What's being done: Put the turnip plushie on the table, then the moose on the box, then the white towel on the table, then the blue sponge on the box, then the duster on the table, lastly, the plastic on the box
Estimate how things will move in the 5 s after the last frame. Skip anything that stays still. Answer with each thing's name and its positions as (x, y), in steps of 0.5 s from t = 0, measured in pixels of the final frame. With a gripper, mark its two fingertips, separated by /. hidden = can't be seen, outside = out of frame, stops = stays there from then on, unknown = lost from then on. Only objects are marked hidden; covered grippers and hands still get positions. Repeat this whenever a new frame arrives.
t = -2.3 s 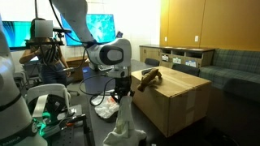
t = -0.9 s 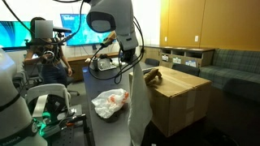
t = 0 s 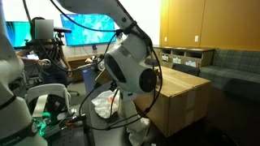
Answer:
white towel: (135, 121) (129, 121) (123, 121) (117, 121) (120, 121) (118, 125) (115, 126) (130, 143) stops
blue sponge: hidden hidden hidden (95, 79) (104, 81) (97, 81) (94, 81) (96, 76) (104, 68) (121, 49) (138, 46)
gripper: (112, 82)/(113, 80) (102, 79)/(103, 77) (89, 83)/(90, 81) (89, 85)/(90, 84) (97, 86)/(99, 86) (89, 86)/(90, 86) (84, 85)/(84, 86) (85, 79)/(85, 81) (93, 70)/(94, 73) (113, 52)/(115, 55) (133, 47)/(135, 48)

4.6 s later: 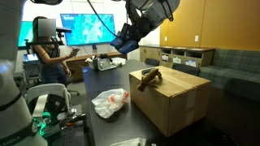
blue sponge: (124, 45) (141, 46) (159, 47) (175, 53) (181, 57) (180, 57) (179, 66) (180, 74) (181, 77) stops
gripper: (117, 50)/(118, 52) (138, 48)/(139, 49) (158, 53)/(159, 53) (176, 60)/(177, 59) (183, 66)/(185, 65) (182, 64)/(183, 63) (177, 63)/(178, 61) (173, 63)/(176, 59) (169, 60)/(173, 56) (156, 52)/(157, 51) (145, 56)/(144, 55)

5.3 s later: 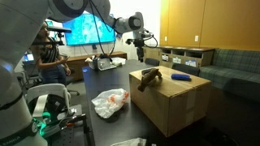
gripper: (142, 62)/(140, 61) (144, 70)/(138, 68) (145, 68)/(137, 66) (142, 66)/(134, 65) (146, 68)/(139, 66) (149, 69)/(143, 67) (149, 71)/(142, 69) (152, 72)/(145, 70) (152, 74)/(145, 71) (151, 75)/(146, 73) (151, 72)/(146, 71)

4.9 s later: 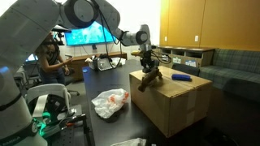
black duster: (149, 70) (143, 65) (133, 75) (123, 86) (116, 99) (120, 124) (122, 134) stops
gripper: (151, 72)/(146, 71) (145, 67)/(140, 67) (129, 69)/(126, 68) (117, 81)/(115, 79) (113, 101)/(112, 98) (116, 116)/(116, 111) (119, 122)/(119, 113) (119, 114)/(118, 107) (113, 99)/(110, 93) (111, 90)/(107, 85) (115, 92)/(111, 88)

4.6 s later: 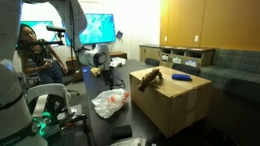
white plastic bag: (110, 103) (110, 103) (110, 103) (110, 103) (111, 103) (110, 102) (106, 97) (101, 86) (106, 65) (121, 53) (137, 49)
gripper: (111, 90)/(107, 85) (116, 94)/(111, 89) (116, 99)/(112, 95) (114, 105)/(111, 100) (117, 109)/(114, 104) (116, 109)/(114, 106) (110, 101)/(110, 101) (106, 89)/(106, 88) (109, 68)/(109, 67) (124, 53)/(124, 53) (138, 50)/(138, 50)

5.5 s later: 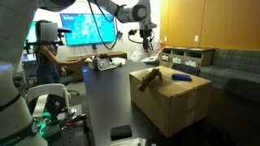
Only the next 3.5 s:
white plastic bag: (147, 52) (155, 55) (159, 62) (160, 66) stops
gripper: (147, 54)/(147, 54) (152, 58)/(152, 58) (155, 61)/(155, 61) (154, 61)/(158, 59) (149, 53)/(153, 51) (133, 52)/(134, 50) (115, 60)/(115, 58) (95, 76)/(93, 73)

